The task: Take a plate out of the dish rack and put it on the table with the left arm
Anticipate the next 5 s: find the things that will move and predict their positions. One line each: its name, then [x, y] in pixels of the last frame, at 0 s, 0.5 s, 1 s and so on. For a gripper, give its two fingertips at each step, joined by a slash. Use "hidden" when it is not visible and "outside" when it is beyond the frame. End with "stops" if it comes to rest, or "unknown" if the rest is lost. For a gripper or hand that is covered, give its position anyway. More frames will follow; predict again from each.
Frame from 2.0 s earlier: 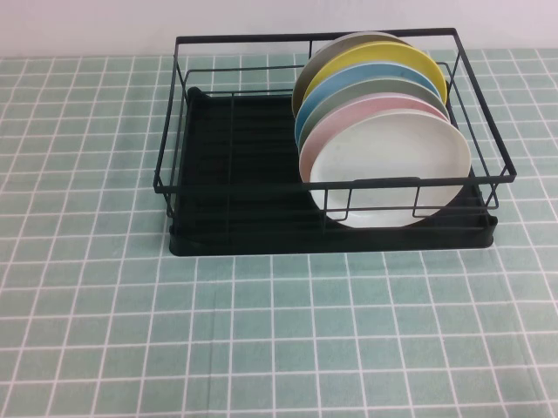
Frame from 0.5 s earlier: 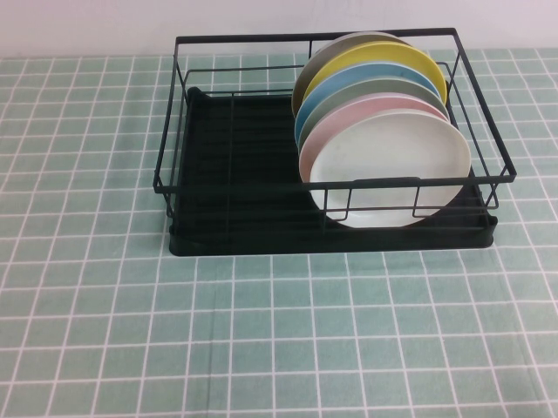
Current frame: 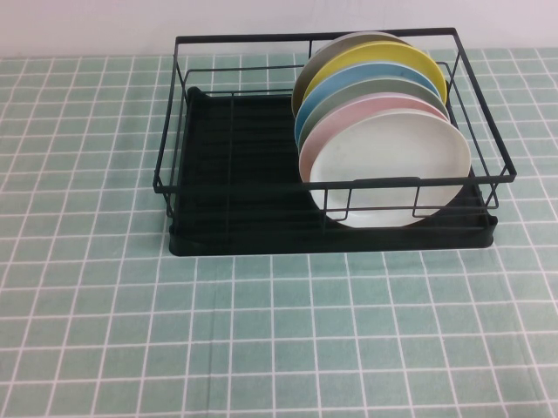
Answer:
white plate: [390, 168] [390, 168] [390, 168] [390, 168] [390, 168] [390, 168] [391, 157] [387, 131] [339, 213] [316, 290] [310, 312]
robot's left gripper: outside [99, 319]/[99, 319] [197, 104]/[197, 104] [310, 93]/[312, 95] [357, 119]/[368, 143] [356, 119]/[368, 142] [359, 132]/[363, 138] [354, 34]/[358, 40] [265, 132]/[270, 135] [258, 290]/[263, 290] [241, 305]/[275, 307]

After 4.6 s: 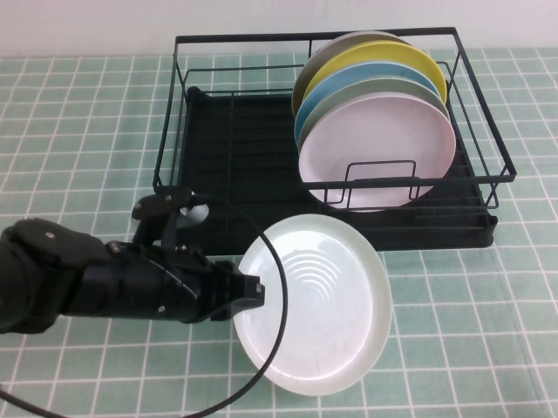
white plate: [312, 305] [309, 314] [308, 320] stops
robot's left gripper: [258, 297]/[263, 297] [231, 302]/[268, 307] [168, 254]/[170, 255] [86, 301]/[87, 301] [80, 324]/[80, 324] [51, 378]/[51, 378] outside stops

